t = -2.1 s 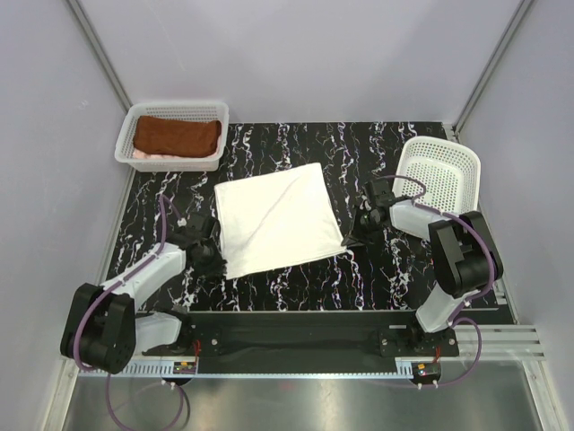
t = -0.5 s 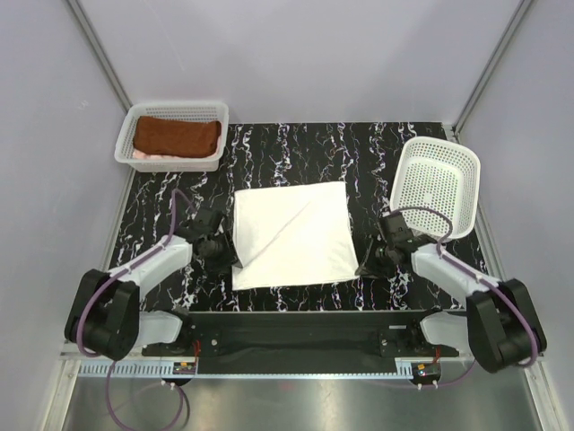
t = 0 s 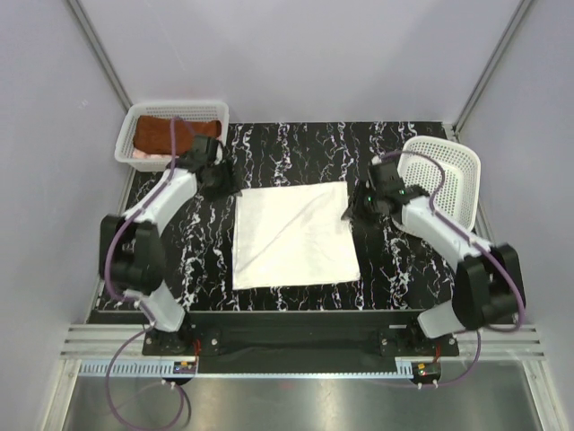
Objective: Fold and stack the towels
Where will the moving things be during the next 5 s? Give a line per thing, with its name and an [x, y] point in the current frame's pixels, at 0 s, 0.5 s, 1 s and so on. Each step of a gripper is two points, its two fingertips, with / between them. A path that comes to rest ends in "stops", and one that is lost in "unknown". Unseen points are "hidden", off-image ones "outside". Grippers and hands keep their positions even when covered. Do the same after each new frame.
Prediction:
robot's left gripper: [226, 199]/[240, 195] [233, 188]/[246, 186] [238, 192]/[250, 190] [248, 189]/[248, 189] [241, 188]/[241, 188] [238, 186]/[247, 184] [246, 186]/[256, 189] [241, 184]/[243, 185] [234, 182]/[242, 185] [242, 179]/[250, 183] [247, 190]/[247, 190]
robot's right gripper: [343, 219]/[350, 221] [344, 263]/[346, 263] [347, 267]/[348, 268] stops

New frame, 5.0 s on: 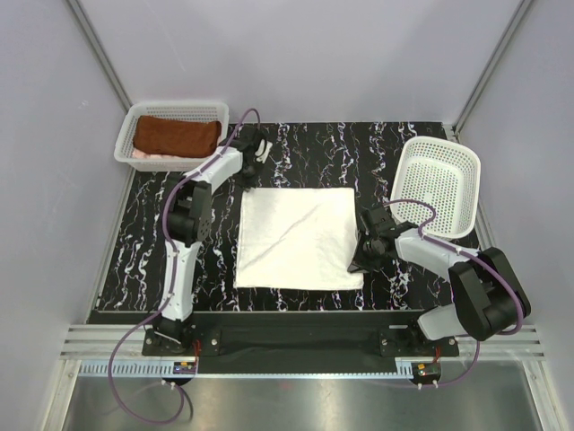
robot's left gripper: [247, 190]/[247, 190] [245, 187]/[245, 187] [245, 180]/[254, 183] [242, 184]/[250, 188] [241, 181]/[253, 186] [238, 179]/[249, 185] [239, 176]/[250, 182] [242, 172]/[252, 179] [243, 179]/[251, 185] [246, 180]/[250, 183] [249, 182]/[249, 182]
robot's right gripper: [350, 270]/[351, 270] [350, 270]/[351, 270] [340, 198]/[344, 198] [349, 198]/[352, 198] [347, 193]/[352, 193] [347, 190]/[350, 190] [344, 187]/[353, 185] [353, 180]/[360, 178] [349, 187]/[354, 185] stops

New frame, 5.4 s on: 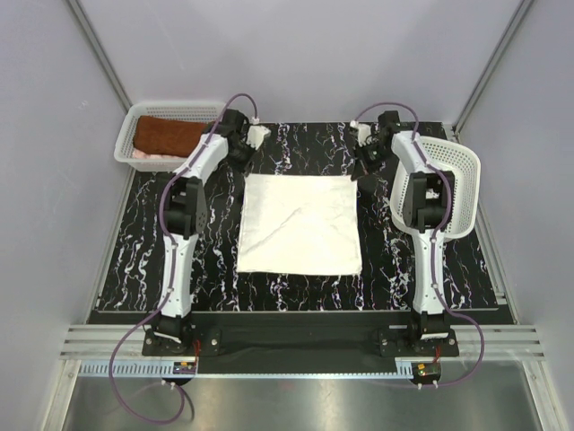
white towel: [300, 225] [301, 193] [302, 163] [301, 149] [302, 155] [305, 203] [304, 220] [302, 202] [302, 205] [303, 209] [305, 218]
robot's left gripper: [247, 174]/[247, 174] [238, 130]/[238, 130] [226, 111]/[226, 111] [222, 104]/[222, 104] [221, 123]/[221, 123] [218, 156]/[218, 156] [239, 171]/[239, 171] [242, 158]/[242, 158] [241, 161]/[241, 161] [242, 182]/[242, 182] [245, 205]/[245, 205]
robot's right gripper: [353, 179]/[353, 179] [364, 134]/[364, 134] [374, 112]/[374, 112] [372, 106]/[372, 106] [377, 121]/[377, 121] [389, 157]/[389, 157] [355, 166]/[355, 166] [351, 151]/[351, 151] [353, 166]/[353, 166] [361, 177]/[361, 177] [366, 196]/[366, 196]

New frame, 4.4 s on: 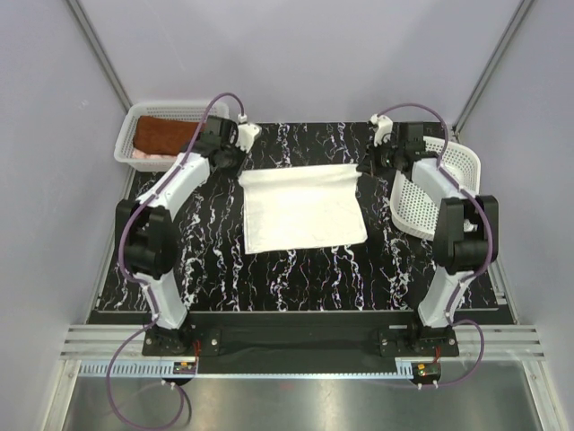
white towel: [303, 207] [304, 216] [305, 222] [306, 223] [306, 223] [306, 224] stops
robot's left gripper: [240, 173]/[240, 173] [245, 196]/[245, 196] [245, 222]/[246, 222] [236, 221]/[247, 226] [238, 237]/[251, 236] [232, 230]/[246, 228] [241, 241]/[251, 238] [249, 237]/[249, 237] [249, 244]/[251, 244] [236, 235]/[249, 233] [237, 236]/[252, 232]
robot's right gripper: [359, 168]/[359, 168] [366, 192]/[366, 192] [365, 209]/[368, 209] [364, 208]/[376, 211] [354, 225]/[367, 227] [358, 241]/[366, 242] [360, 242]/[368, 242] [367, 236]/[367, 236] [364, 230]/[365, 230] [369, 240]/[370, 240] [325, 220]/[326, 220]

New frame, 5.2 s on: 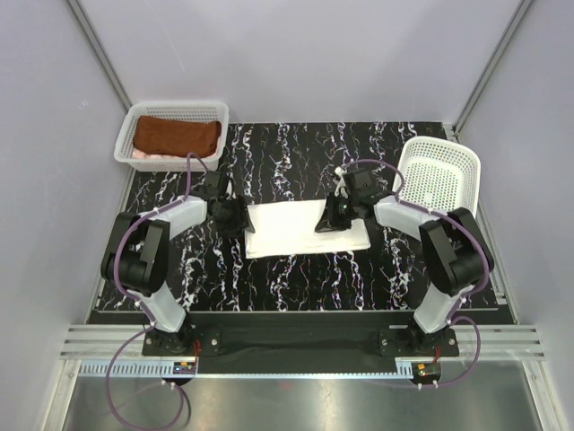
white towel: [306, 228] [306, 228] [304, 222] [295, 208] [271, 187] [237, 165] [204, 142] [185, 138] [172, 140] stops
robot's left gripper: [239, 235]/[253, 230] [245, 233]/[255, 229] [255, 212]/[255, 212] [248, 193]/[248, 193] [233, 153]/[233, 153] [184, 117]/[184, 117] [154, 122]/[154, 122] [125, 121]/[125, 121] [119, 127]/[139, 125] [179, 125]/[191, 123] [200, 142]/[209, 139]
robot's right gripper: [317, 230]/[317, 230] [321, 239]/[321, 239] [318, 215]/[329, 217] [307, 214]/[329, 220] [285, 174]/[305, 180] [285, 173]/[305, 178] [289, 171]/[309, 175] [289, 176]/[309, 180] [289, 180]/[309, 183] [293, 180]/[313, 183] [293, 179]/[314, 181]

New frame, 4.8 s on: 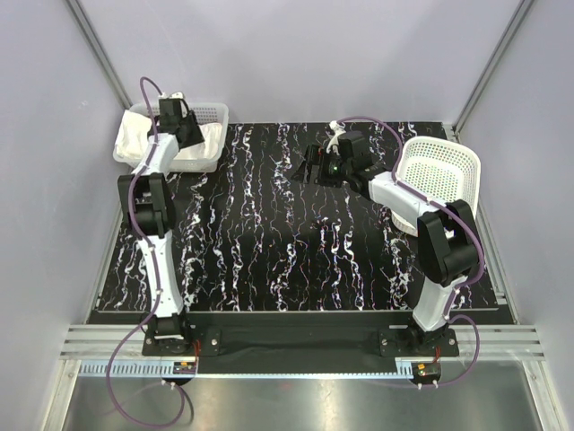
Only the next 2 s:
robot's left gripper: [195, 141]/[203, 139] [207, 143]/[216, 140] [205, 128]/[222, 122] [231, 165]/[255, 170] [221, 182]/[245, 191]
robot's right gripper: [293, 179]/[314, 181] [293, 179]/[314, 181] [305, 170]/[328, 173] [353, 176]/[382, 182] [370, 190]/[400, 196]

